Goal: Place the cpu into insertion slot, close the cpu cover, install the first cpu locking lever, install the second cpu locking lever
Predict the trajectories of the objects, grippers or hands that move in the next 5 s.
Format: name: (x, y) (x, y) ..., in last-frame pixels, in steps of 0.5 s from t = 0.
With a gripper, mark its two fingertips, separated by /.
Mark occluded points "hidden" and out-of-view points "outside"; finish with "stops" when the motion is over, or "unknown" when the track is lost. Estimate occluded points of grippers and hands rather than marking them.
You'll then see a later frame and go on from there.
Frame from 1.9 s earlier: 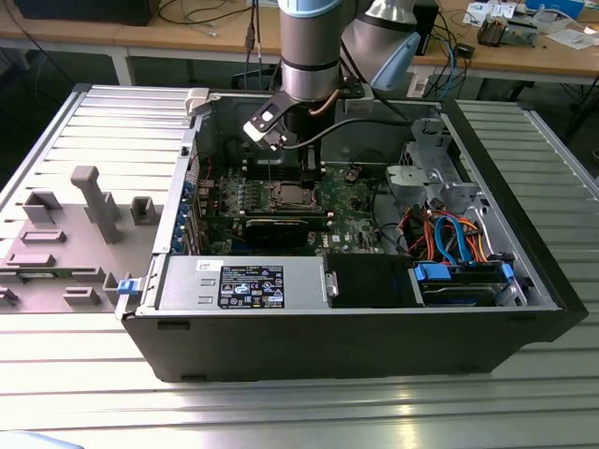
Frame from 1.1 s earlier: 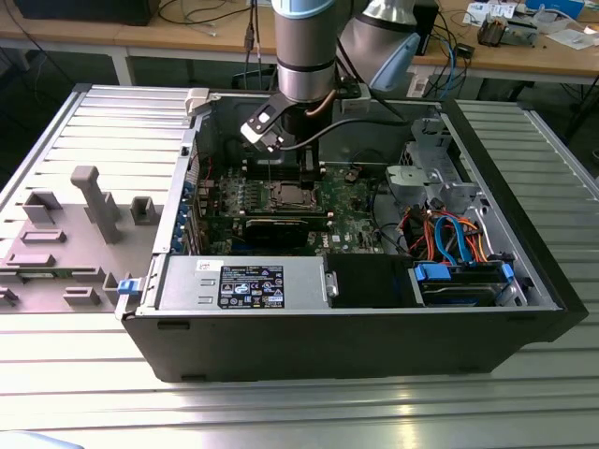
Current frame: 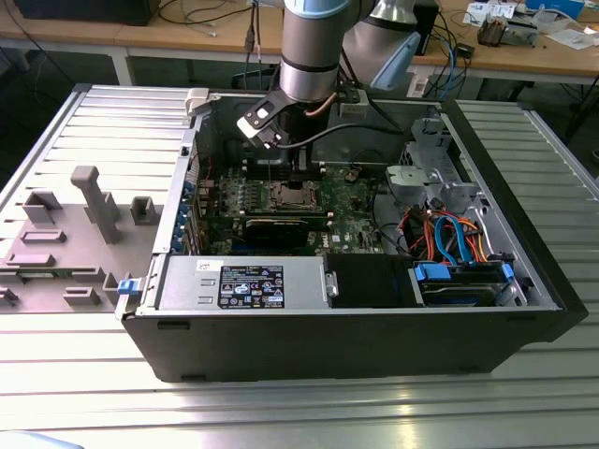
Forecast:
gripper: (294, 188)/(294, 188) (289, 189)/(289, 189) (281, 192)/(281, 192) (280, 195)/(280, 195) (280, 196)/(280, 196) (280, 197)/(280, 197) (280, 195)/(280, 195) (285, 195)/(285, 195) (291, 195)/(291, 195) stops

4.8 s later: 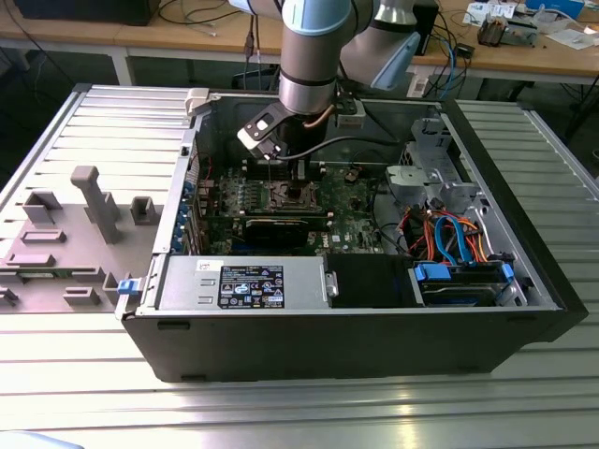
gripper: (294, 195)/(293, 195) (294, 195)/(294, 195) (294, 195)/(294, 195) (294, 186)/(294, 185) (295, 177)/(295, 177) (298, 172)/(298, 172) stops

